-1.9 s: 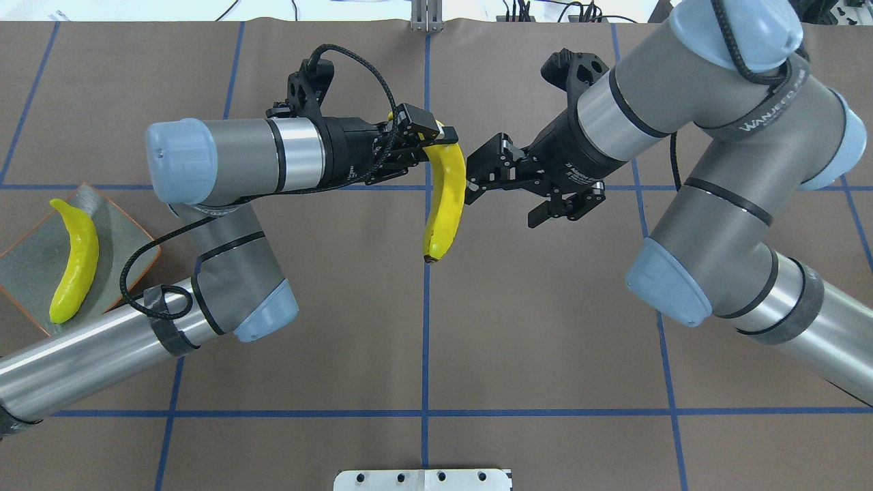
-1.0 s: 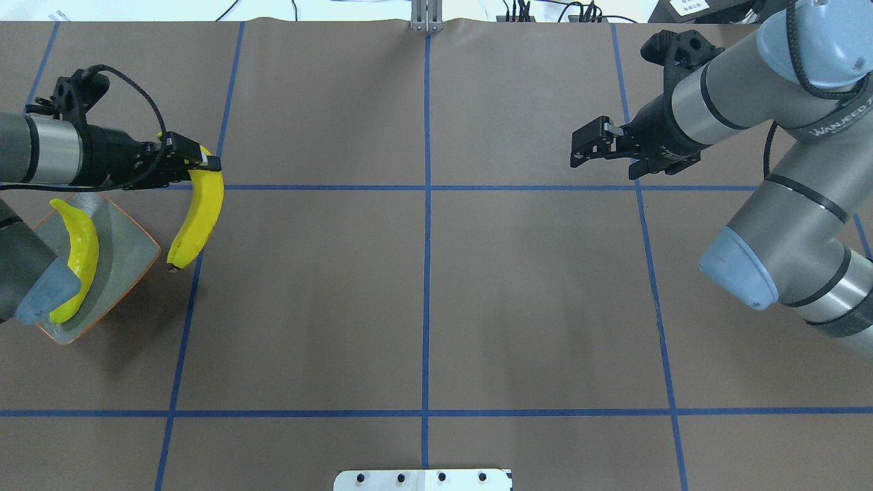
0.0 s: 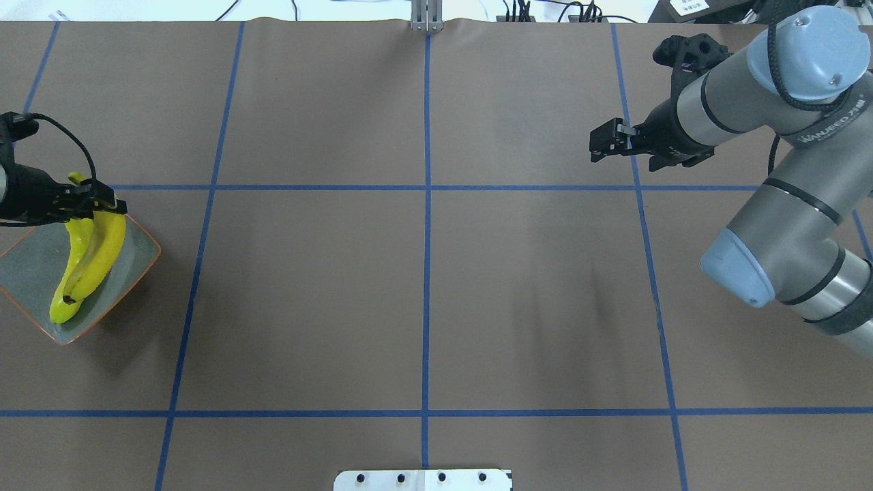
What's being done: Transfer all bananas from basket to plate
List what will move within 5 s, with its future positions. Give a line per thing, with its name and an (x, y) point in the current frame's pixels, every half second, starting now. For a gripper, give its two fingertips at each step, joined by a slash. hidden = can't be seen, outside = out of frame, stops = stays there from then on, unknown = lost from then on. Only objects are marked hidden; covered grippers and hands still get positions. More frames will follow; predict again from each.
yellow banana: (98, 245) (92, 253) (85, 261) (83, 265) (87, 264) (94, 263) stops
robot's left gripper: (107, 213)/(125, 207) (99, 224)/(117, 219) (87, 230)/(106, 226) (93, 229)/(111, 225) (93, 230)/(112, 226) (78, 229)/(121, 220) (76, 216)/(121, 207) (37, 204)/(83, 202) (25, 208)/(72, 207) stops
robot's right gripper: (594, 158)/(647, 166) (596, 158)/(649, 166) (596, 158)/(648, 166) (596, 158)/(648, 166) (596, 158)/(648, 166) (595, 157)/(648, 165) (598, 156)/(651, 164) (653, 157)/(707, 160) (797, 170)/(856, 166) outside outside

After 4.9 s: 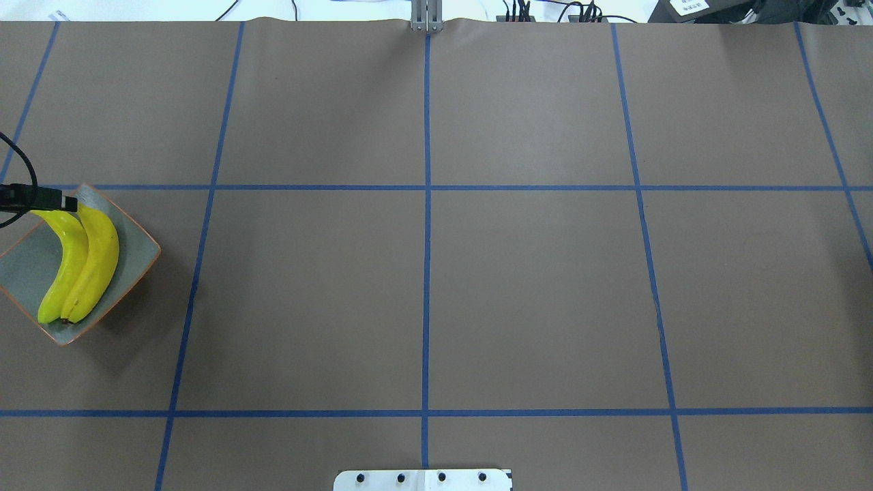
robot's left gripper: (27, 206)/(74, 205) (27, 205)/(74, 204) (29, 203)/(76, 202) (31, 202)/(78, 201) (31, 201)/(78, 201) (32, 201)/(78, 200) (34, 199)/(81, 199) (36, 199)/(83, 198) (48, 192)/(94, 189) (104, 159)/(146, 146) (198, 142)/(237, 121)

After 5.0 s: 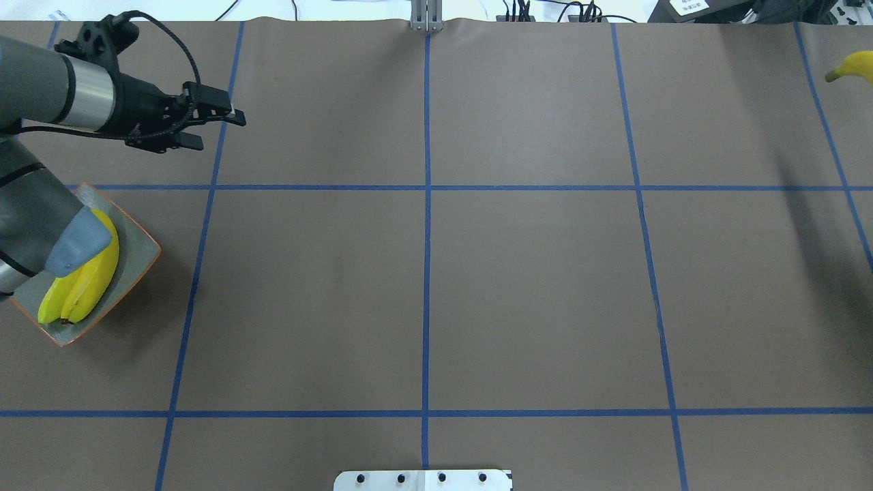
yellow banana: (868, 76) (747, 56) (641, 69) (566, 86) (527, 110) (498, 137) (479, 153) (467, 155) (459, 150) stops
robot's left gripper: (205, 143)/(245, 121) (269, 152)/(308, 129) (323, 162)/(362, 136) (371, 163)/(407, 128) (396, 154)/(429, 112) (406, 140)/(433, 90) (419, 128)/(441, 72) (428, 116)/(444, 57) (435, 117)/(452, 58) (444, 126)/(461, 69) (448, 129)/(464, 78)
robot's right gripper: outside (740, 62)/(757, 68) (638, 62)/(652, 74) (557, 89)/(566, 106) (529, 108)/(533, 127) (501, 142)/(500, 162) (483, 161)/(478, 181) (471, 168)/(461, 189) (467, 160)/(455, 181) stops

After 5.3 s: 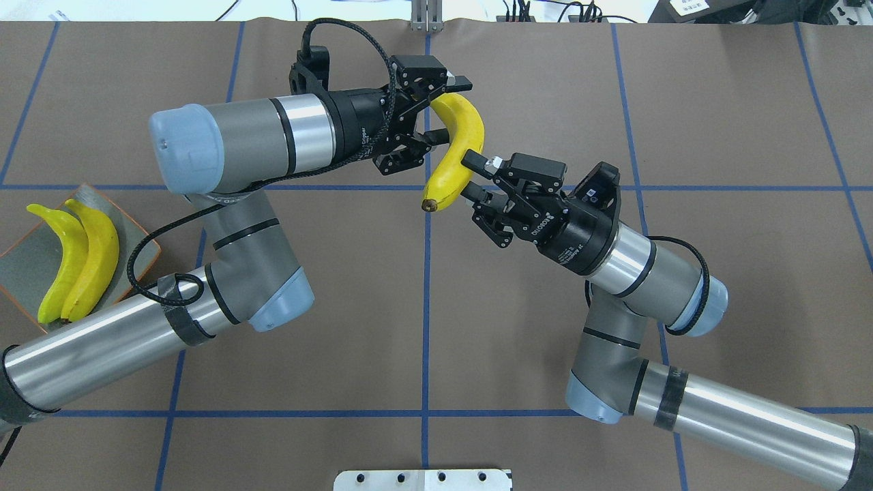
yellow banana: (456, 146) (456, 147) (457, 148) (458, 150) (391, 179) (279, 193) (198, 210) (148, 219) (106, 229) (85, 241) (98, 255)
robot's left gripper: (452, 132)/(466, 85) (457, 136)/(471, 93) (465, 136)/(475, 106) (466, 137)/(475, 111) (405, 164)/(415, 144) (287, 178)/(300, 165) (219, 202)/(233, 195) (166, 211)/(182, 207) (125, 205)/(143, 203) (96, 224)/(116, 219) (116, 243)/(137, 238)
robot's right gripper: (462, 156)/(451, 177) (462, 157)/(451, 177) (462, 156)/(451, 176) (480, 152)/(458, 188) (527, 151)/(502, 188) (533, 149)/(532, 174) (544, 138)/(561, 156) (574, 127)/(601, 141) (608, 126)/(638, 136) (635, 122)/(668, 129) (639, 123)/(672, 130)

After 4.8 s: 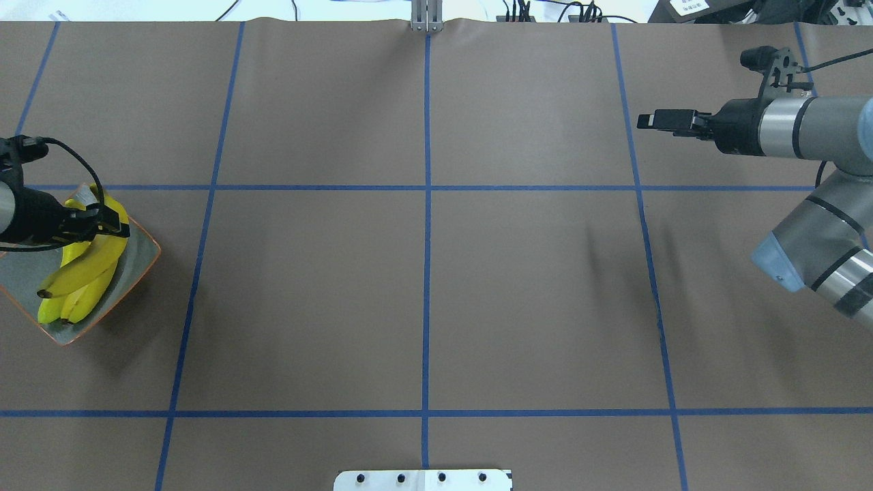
yellow banana: (94, 250) (103, 261) (102, 269) stops
robot's left gripper: (105, 234)/(125, 229) (119, 246)/(139, 241) (115, 248)/(135, 244) (111, 251)/(132, 247) (91, 248)/(131, 239) (66, 223)/(111, 208) (116, 204)/(163, 189) (168, 210)/(216, 199) (174, 209)/(223, 197) stops
robot's right gripper: (638, 123)/(671, 130) (640, 123)/(673, 130) (642, 126)/(675, 133) (643, 124)/(676, 131) (643, 125)/(676, 131) (649, 123)/(682, 131) (716, 104)/(753, 109) (861, 84)/outside outside outside outside

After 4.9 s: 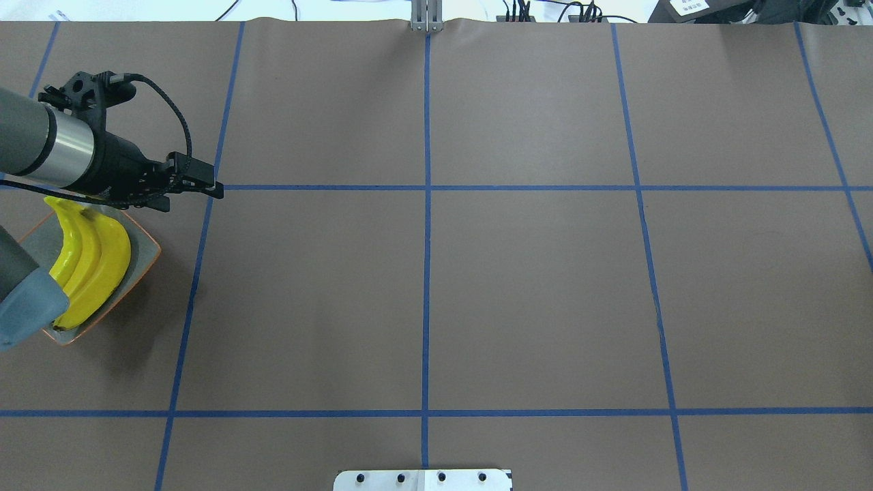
yellow banana: hidden hidden hidden hidden hidden hidden hidden (798, 82) (650, 74) (572, 107) (494, 139)
robot's left gripper: (171, 204)/(220, 192) (170, 203)/(220, 192) (170, 202)/(220, 191) (168, 201)/(217, 190) (165, 202)/(215, 191) (170, 202)/(219, 191) (195, 190)/(243, 176) (225, 174)/(273, 154) (254, 160)/(299, 134) (304, 136)/(342, 99) (356, 127)/(390, 78)
robot's right gripper: outside outside outside outside outside outside outside (785, 86)/(805, 91) (623, 82)/(644, 90) (530, 122)/(550, 132) (476, 148)/(497, 157)

